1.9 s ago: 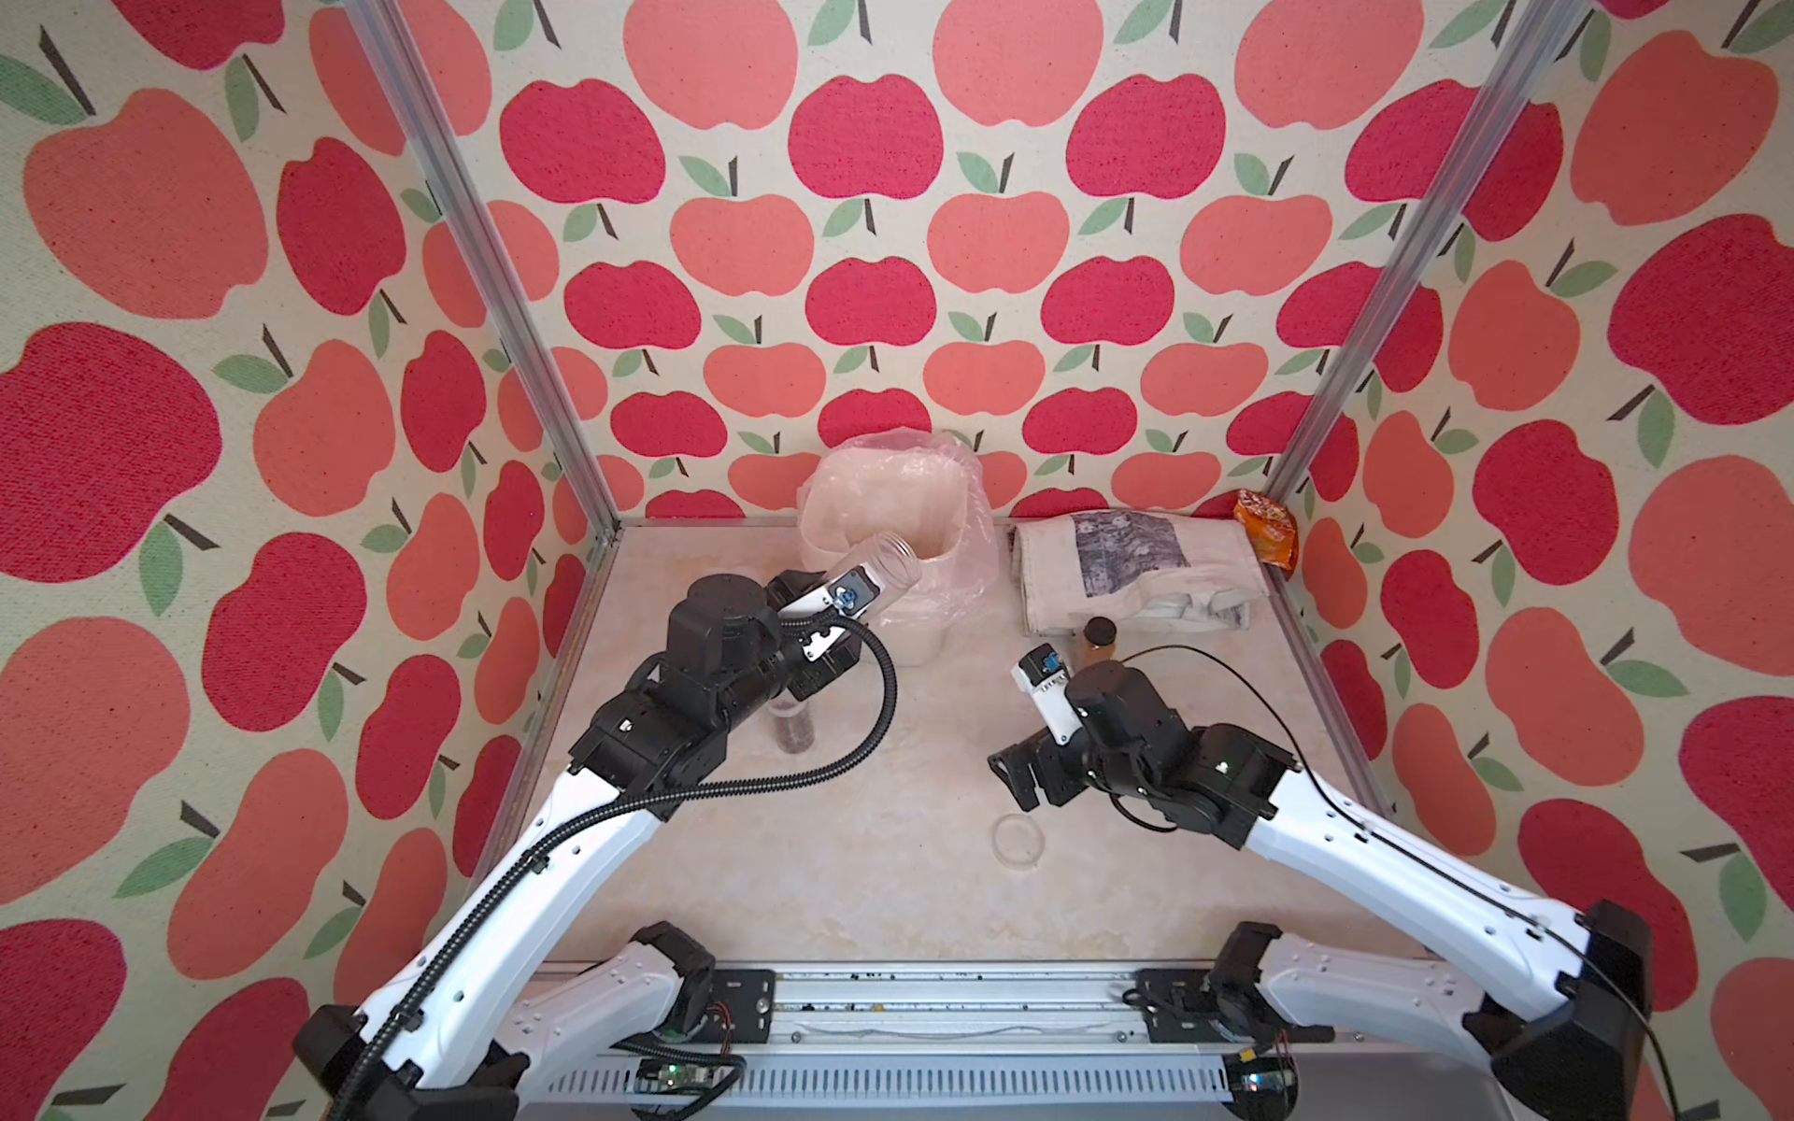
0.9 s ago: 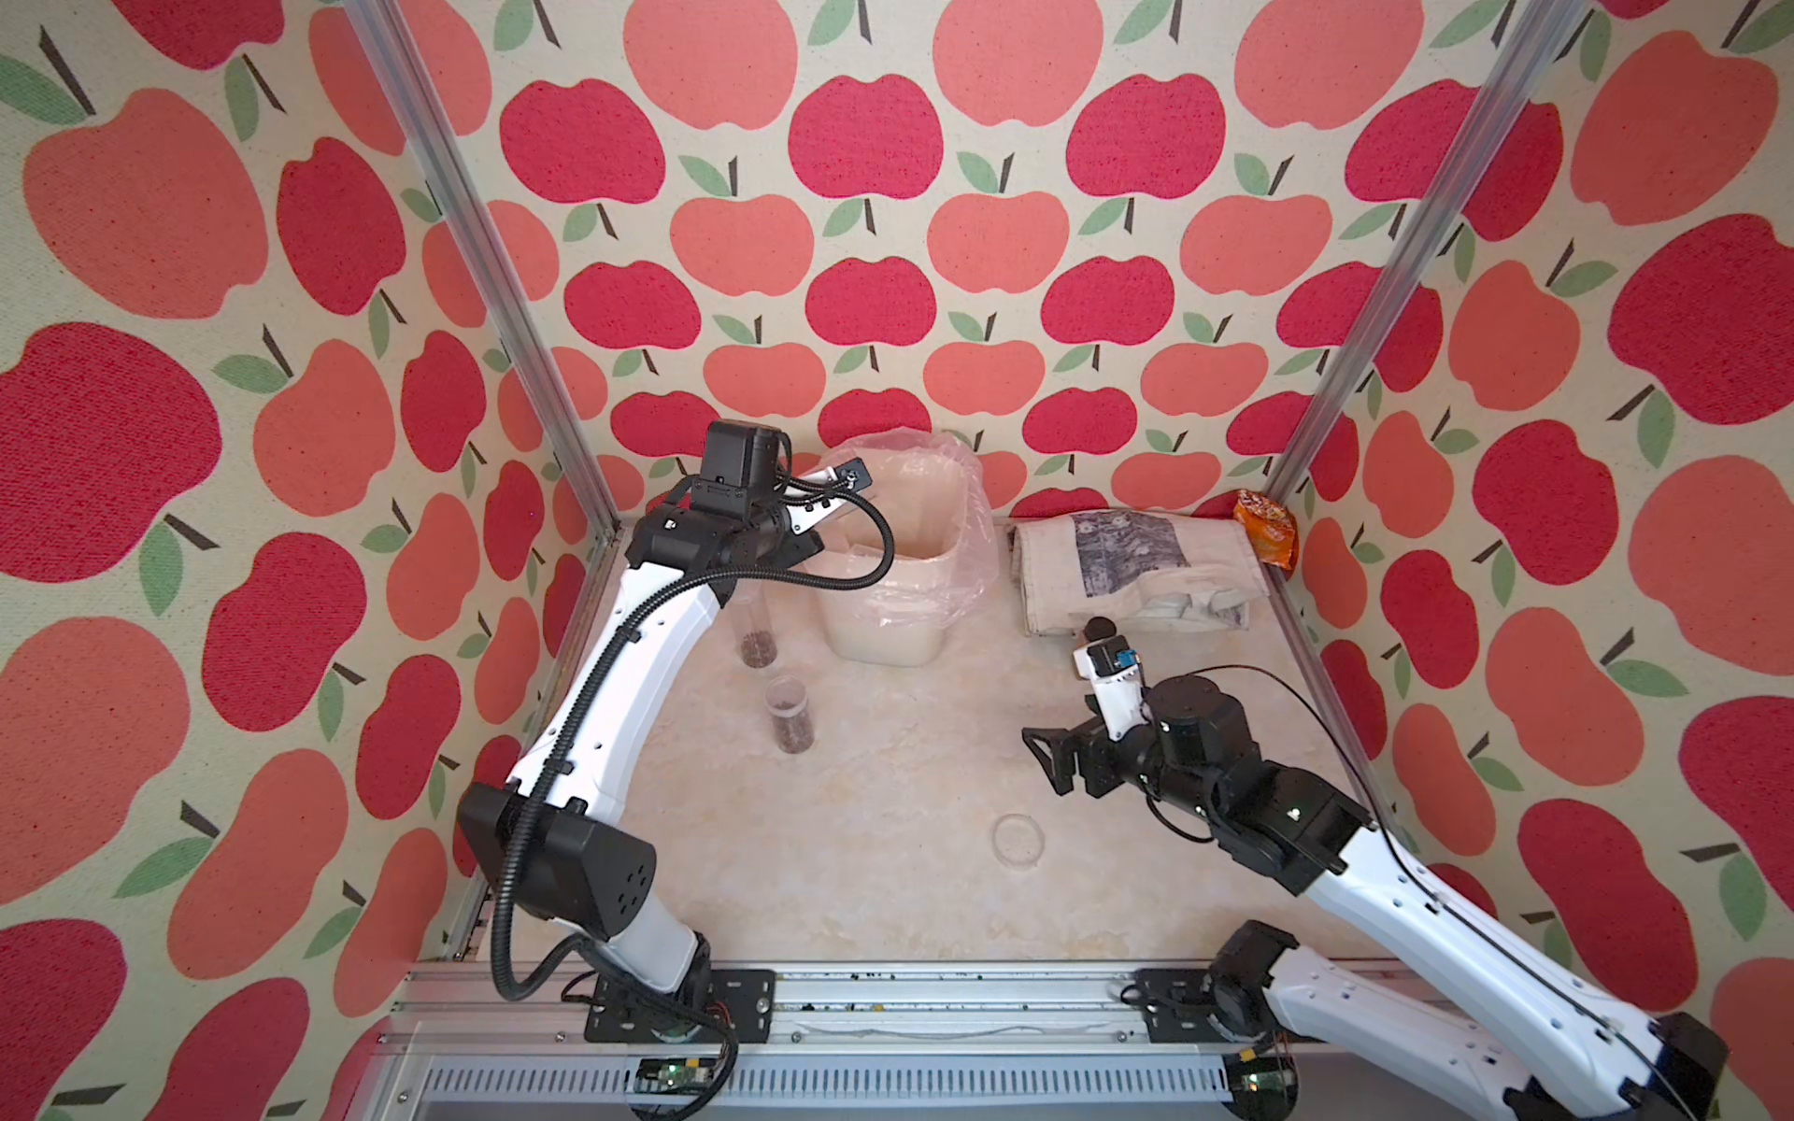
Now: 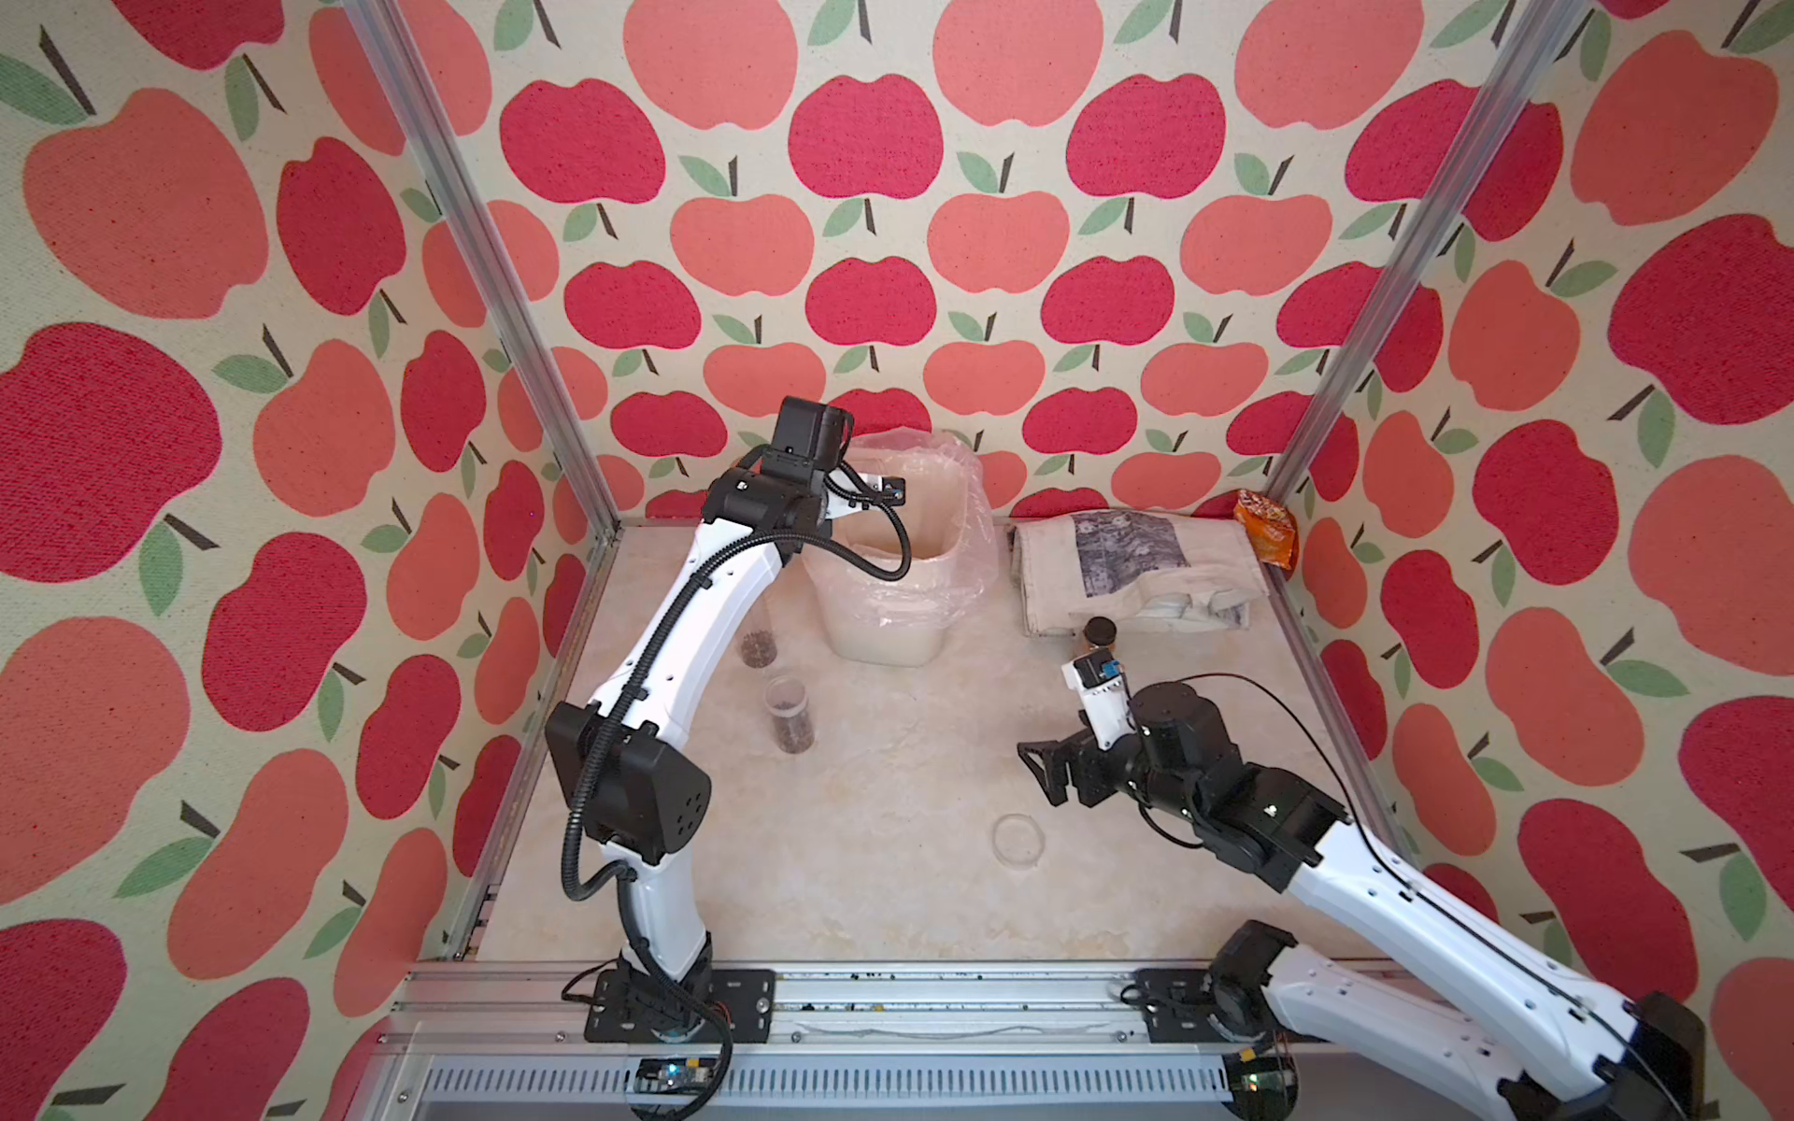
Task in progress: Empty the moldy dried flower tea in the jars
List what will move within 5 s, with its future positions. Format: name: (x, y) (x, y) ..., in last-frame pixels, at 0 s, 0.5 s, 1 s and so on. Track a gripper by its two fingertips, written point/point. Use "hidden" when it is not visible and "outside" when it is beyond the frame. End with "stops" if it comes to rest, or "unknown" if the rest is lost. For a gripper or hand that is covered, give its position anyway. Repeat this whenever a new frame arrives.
clear plastic tea jar: (863, 488) (877, 493) (883, 499) (888, 503) (894, 507) (896, 510) (893, 509) (890, 508) (877, 498) (855, 479) (856, 479)
robot's left gripper: (803, 459)/(805, 509) (816, 441)/(808, 489) (827, 439)/(814, 486) (836, 453)/(820, 498) (836, 461)/(820, 505) (840, 454)/(827, 499) (834, 455)/(822, 501) (838, 456)/(824, 500) (827, 448)/(818, 494) (806, 453)/(813, 502) (819, 459)/(829, 508)
robot's right gripper: (1020, 749)/(1080, 718) (1019, 757)/(1078, 726) (1019, 761)/(1077, 730) (1018, 762)/(1076, 731) (1013, 766)/(1070, 735) (1010, 769)/(1067, 737) (1005, 756)/(1060, 724) (1005, 755)/(1060, 724) (1008, 727)/(1061, 700) (1003, 576)/(1033, 581) (961, 514)/(974, 532)

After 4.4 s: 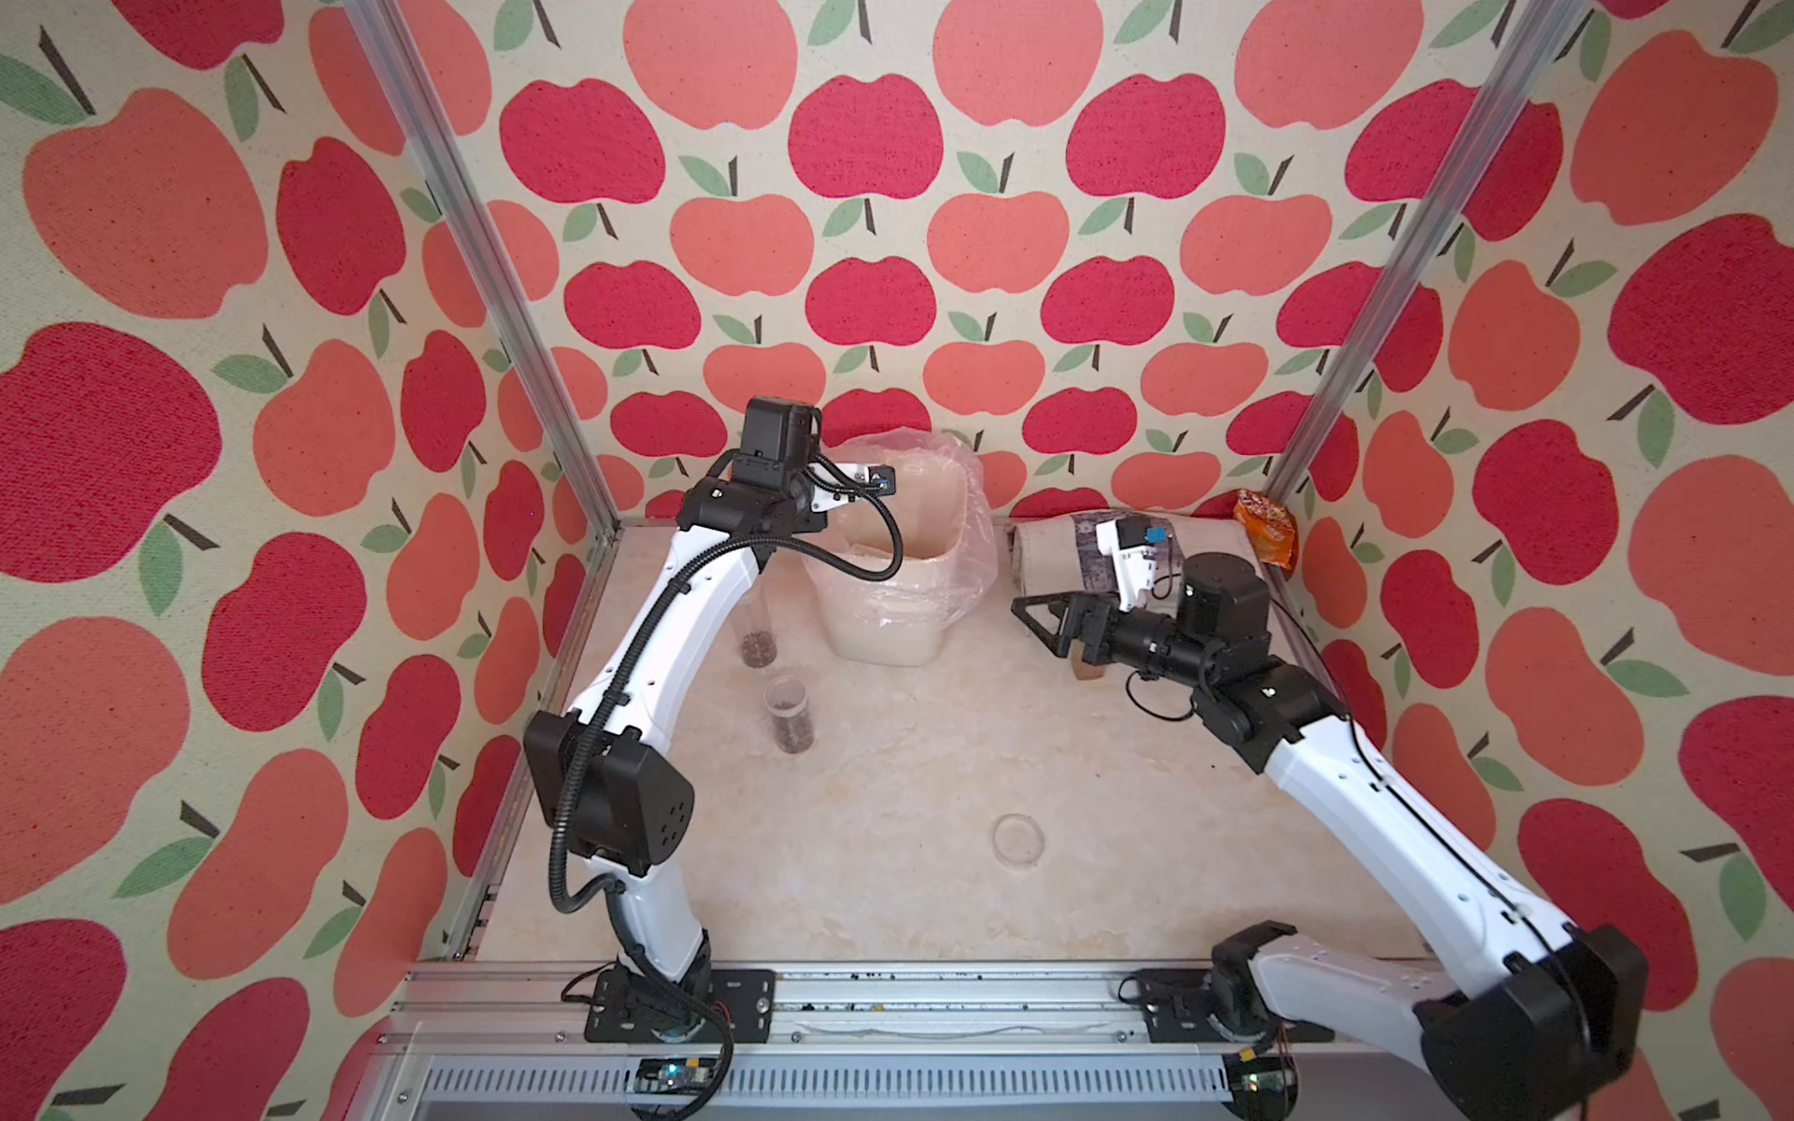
clear plastic tea jar: (855, 479) (856, 479) (857, 479) (859, 479) (869, 481) (876, 480) (877, 474) (880, 465) (886, 457) stops
robot's left gripper: (805, 450)/(811, 499) (819, 459)/(828, 508) (830, 458)/(840, 507) (835, 452)/(844, 500) (850, 453)/(856, 502) (853, 455)/(859, 503) (849, 446)/(857, 496) (828, 426)/(848, 498) (770, 387)/(845, 439) (785, 445)/(815, 392) (835, 465)/(844, 407)
robot's right gripper: (1014, 605)/(1049, 605) (967, 521)/(983, 537) (940, 466)/(943, 486) (924, 445)/(926, 463) (898, 463)/(902, 477) (897, 466)/(898, 469) (896, 458)/(896, 461) (903, 453)/(903, 455) (921, 439)/(920, 441) stops

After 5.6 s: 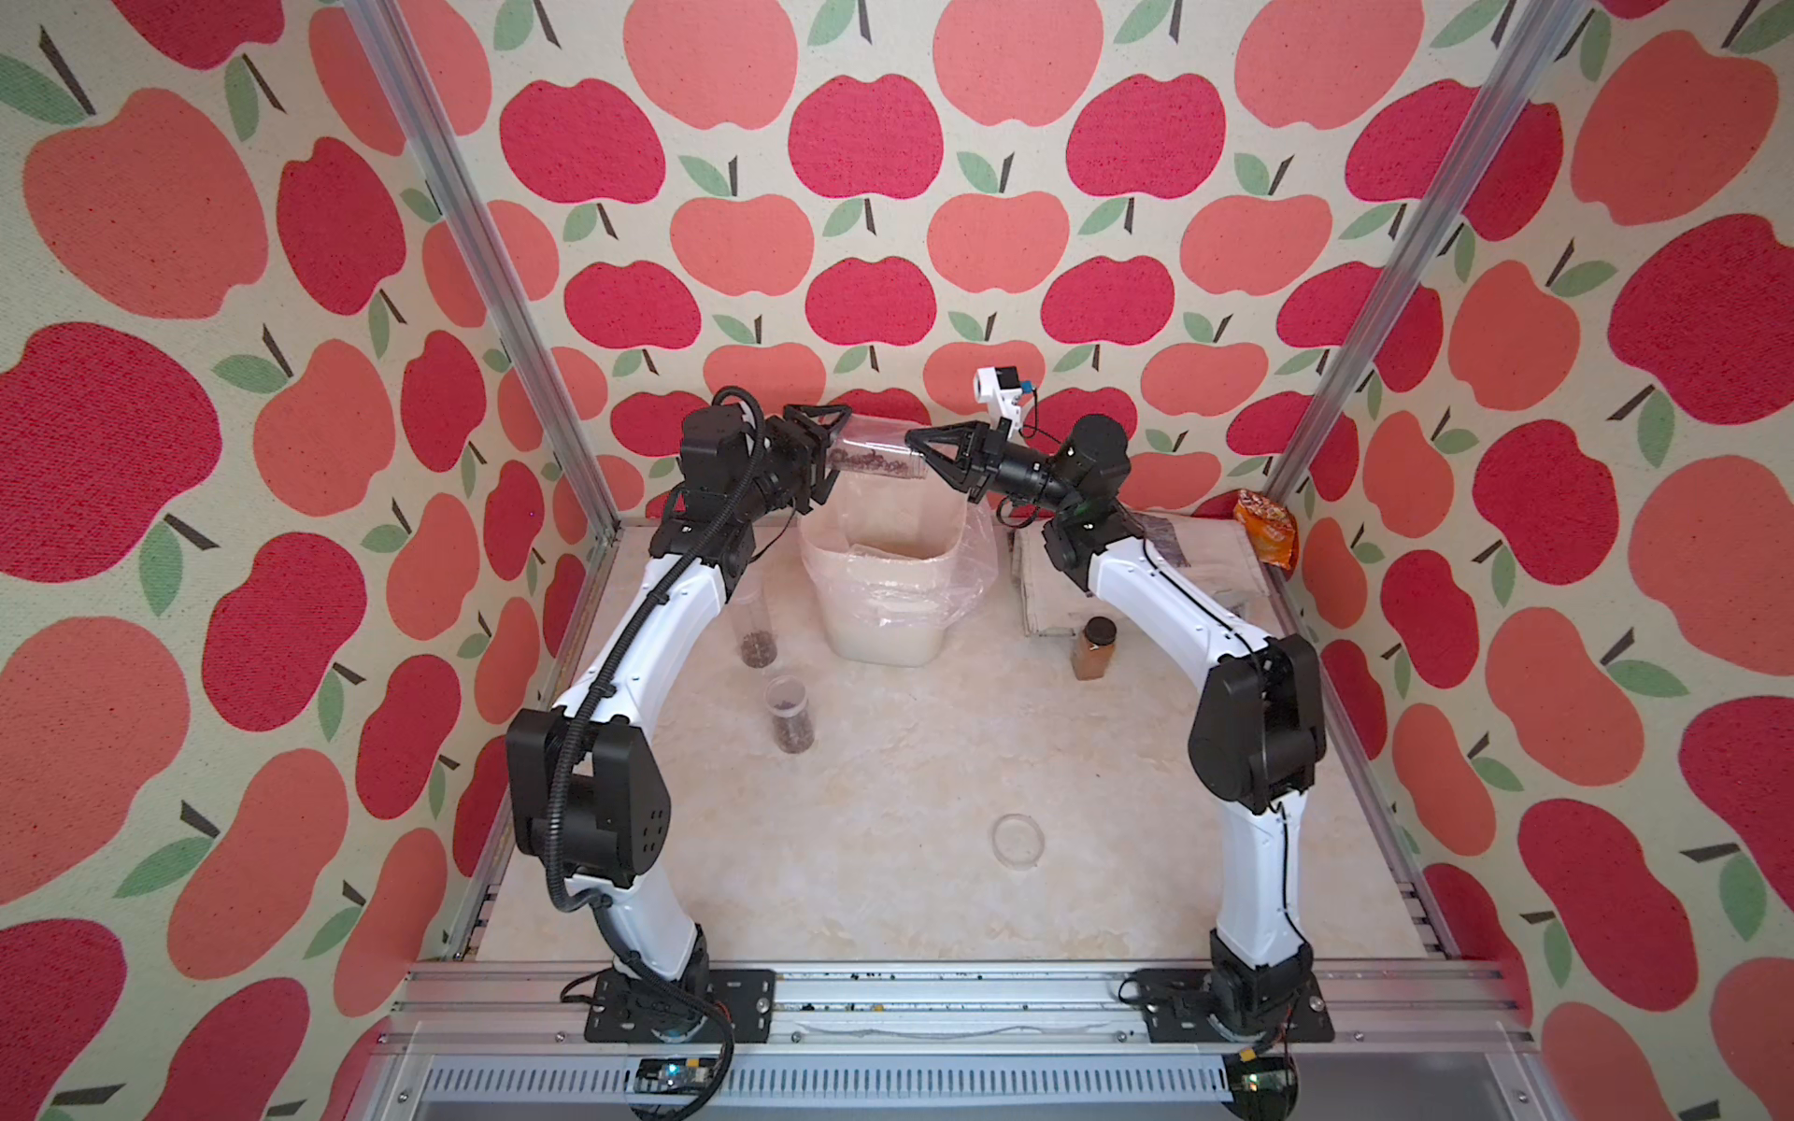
robot's left gripper: (846, 451)/(850, 410) (846, 455)/(852, 415) (823, 454)/(844, 420) (835, 452)/(874, 433) (870, 445)/(917, 446) (871, 446)/(919, 450) (861, 444)/(908, 446) stops
robot's right gripper: (907, 436)/(906, 439) (916, 431)/(912, 448) (948, 440)/(946, 464) (964, 467)/(975, 486) (988, 518)/(1016, 524) (995, 541)/(1026, 543) (1006, 556)/(1043, 550) (1009, 568)/(1048, 558) stops

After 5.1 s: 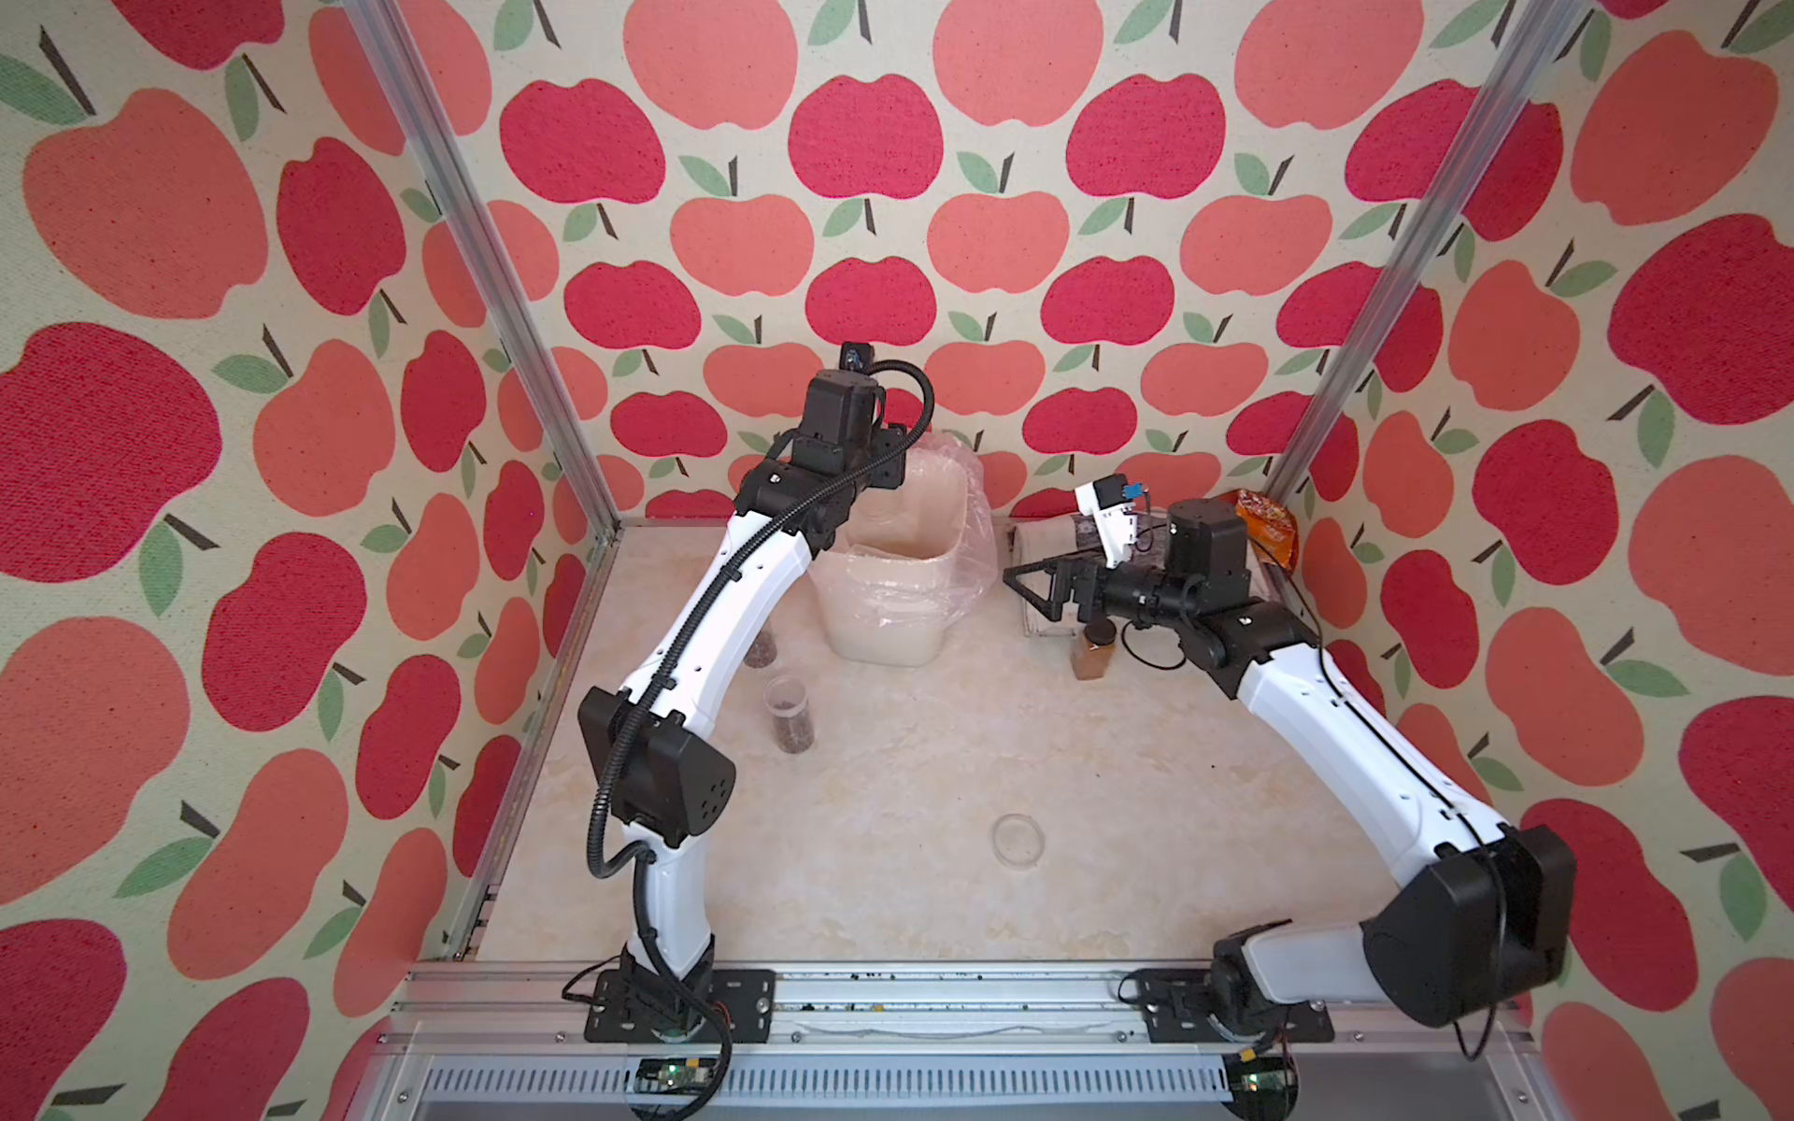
clear plastic tea jar: hidden hidden hidden hidden (906, 462) (911, 460) (911, 458) (911, 457) (918, 472) (946, 517) (978, 601)
robot's left gripper: (847, 431)/(896, 435) (850, 430)/(899, 433) (845, 434)/(895, 435) (817, 429)/(853, 408) (854, 442)/(871, 410) (866, 446)/(879, 413) (868, 445)/(880, 412) (871, 446)/(883, 413) (864, 462)/(889, 417) (794, 476)/(850, 447) (751, 558)/(825, 552)
robot's right gripper: (1006, 575)/(1045, 566) (1006, 580)/(1045, 571) (1007, 583)/(1045, 574) (1011, 529)/(1028, 536) (979, 477)/(981, 498) (963, 457)/(964, 480) (928, 452)/(928, 473) (922, 456)/(922, 473) (926, 475)/(927, 488) (960, 512)/(970, 513) (990, 608)/(1016, 598)

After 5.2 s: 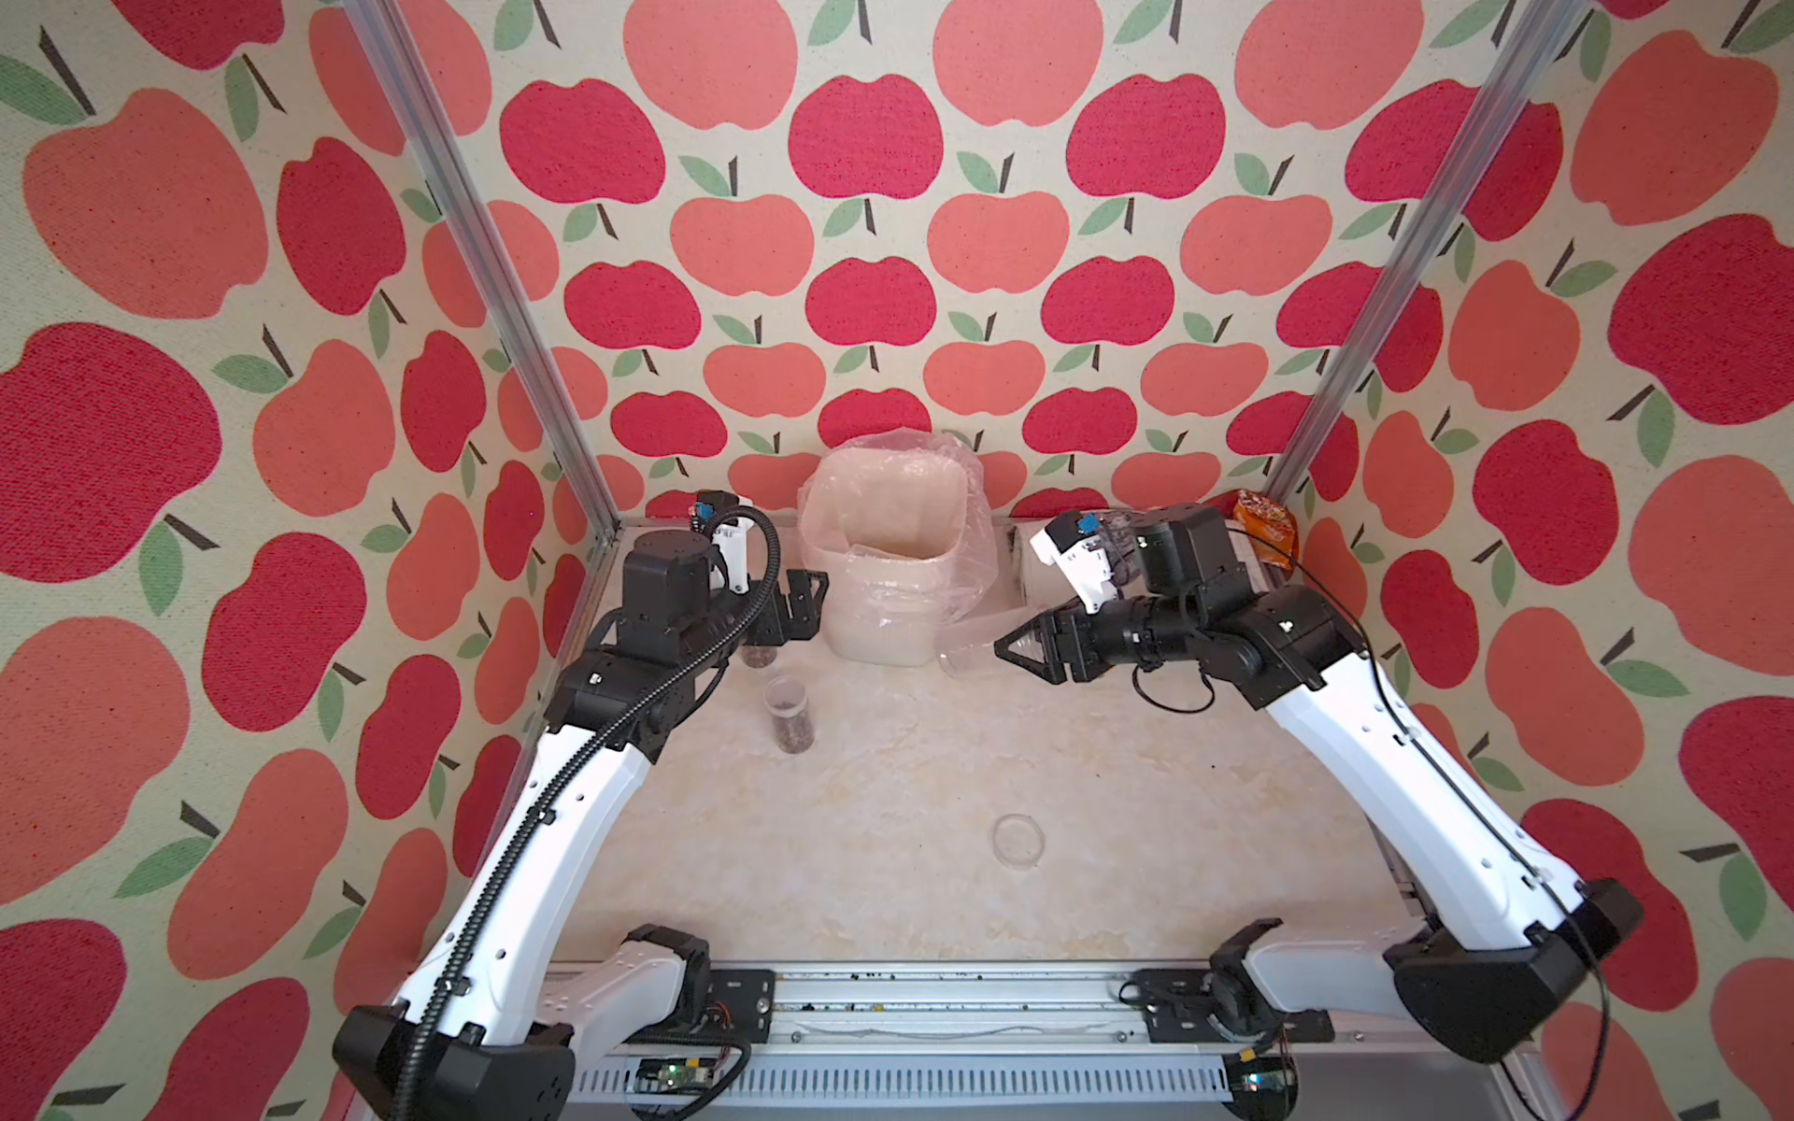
clear plastic tea jar: (990, 642) (1020, 709) (1015, 737) (1009, 759) stops
clear jar with dried flowers: (790, 717) (790, 717) (790, 717) (790, 717) (790, 717) (790, 717) (790, 717) (790, 717) (793, 717) (843, 692) (912, 655)
robot's left gripper: (752, 580)/(826, 579) (757, 583)/(830, 589) (760, 583)/(832, 590) (761, 584)/(832, 591) (751, 591)/(824, 597) (667, 605)/(738, 587) (669, 616)/(732, 593) (673, 619)/(735, 595) (674, 622)/(736, 598) (681, 601)/(742, 586) (804, 592)/(863, 616)
robot's right gripper: (998, 648)/(1029, 634) (1013, 717)/(1051, 695) (1006, 740)/(1041, 716) (1001, 764)/(1034, 737) (987, 768)/(1034, 725) (889, 710)/(932, 650) (805, 723)/(843, 666) (773, 721)/(808, 671) (770, 719)/(791, 688) (803, 677)/(827, 642) (909, 648)/(938, 621)

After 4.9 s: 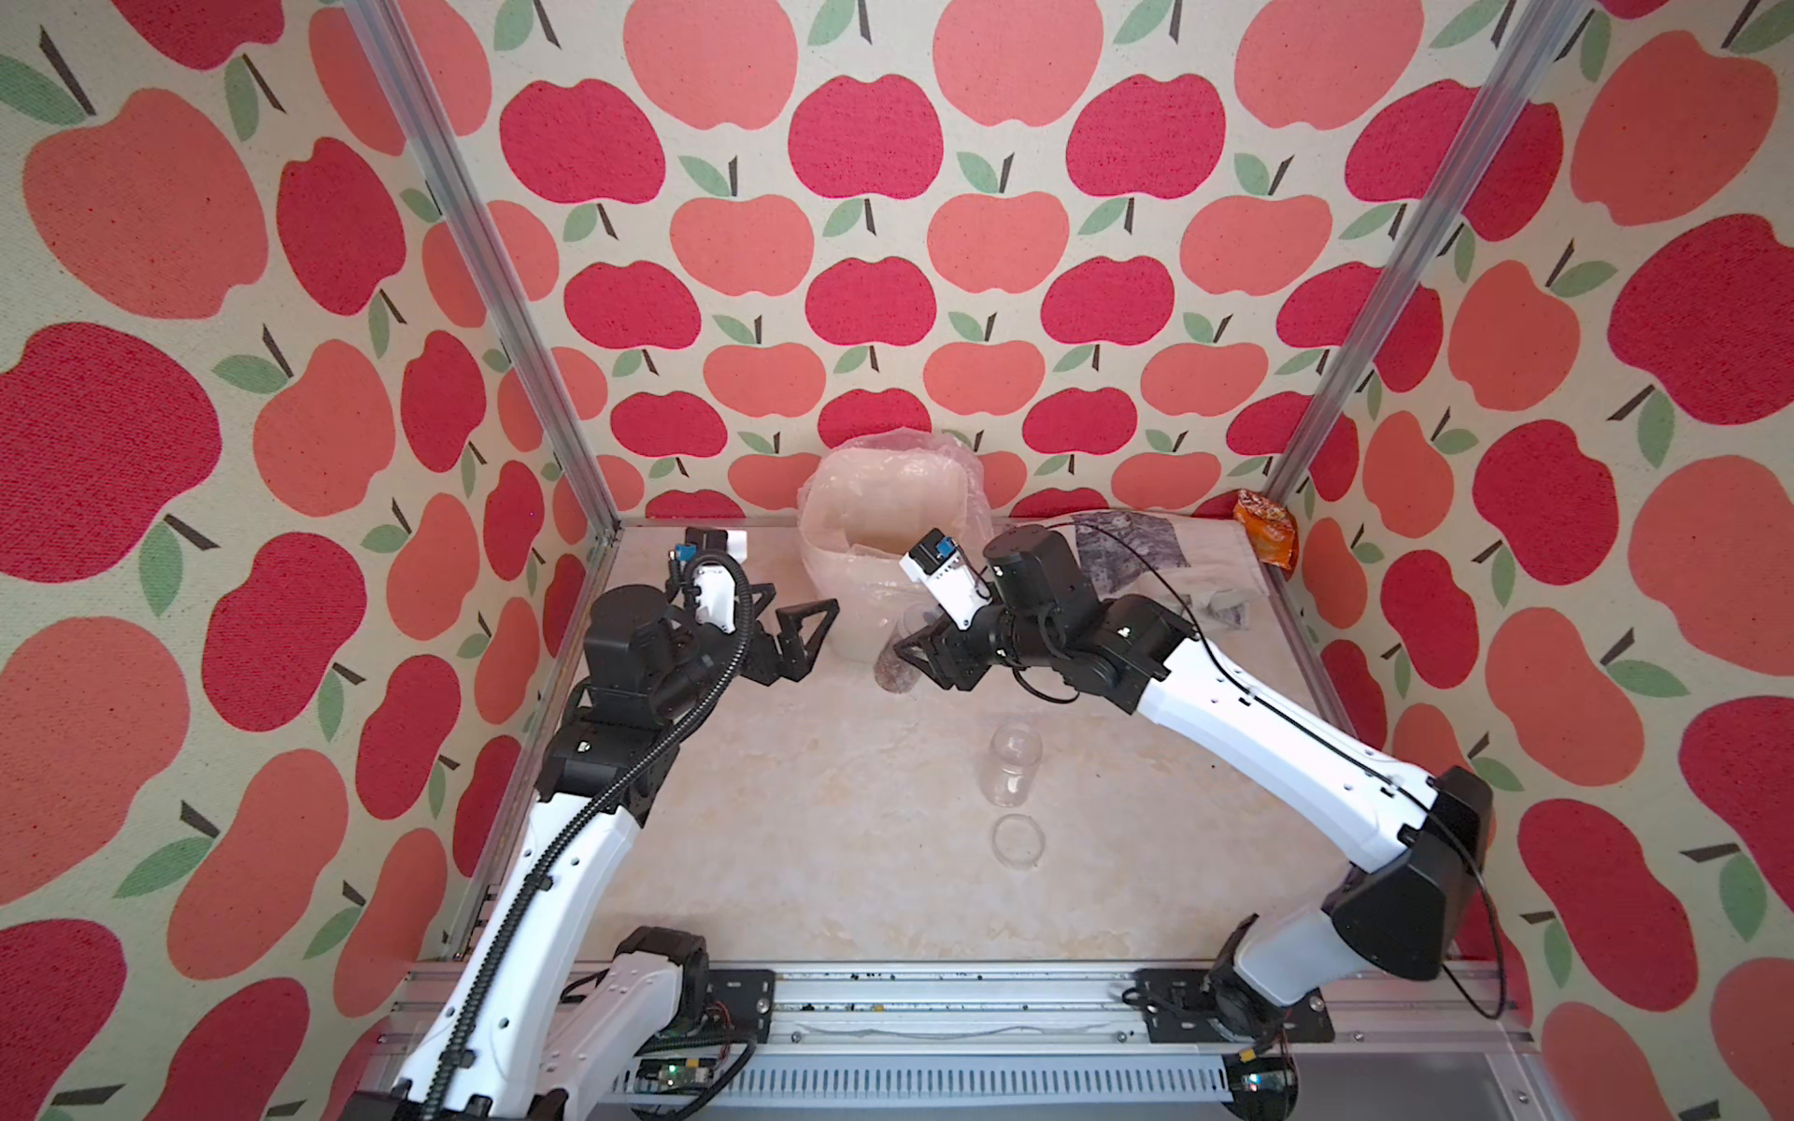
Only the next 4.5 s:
clear jar with dried flowers: (905, 659) (939, 639) stops
robot's left gripper: (774, 588)/(834, 604) (888, 605)/(939, 658) (915, 620)/(959, 681) (928, 638)/(952, 675) (927, 644)/(950, 681) stops
robot's right gripper: (896, 650)/(925, 621) (942, 628)/(972, 608) (935, 633)/(963, 615) (922, 633)/(949, 617) (923, 639)/(952, 622) (935, 638)/(968, 611) (940, 634)/(962, 616) (951, 627)/(974, 613) stops

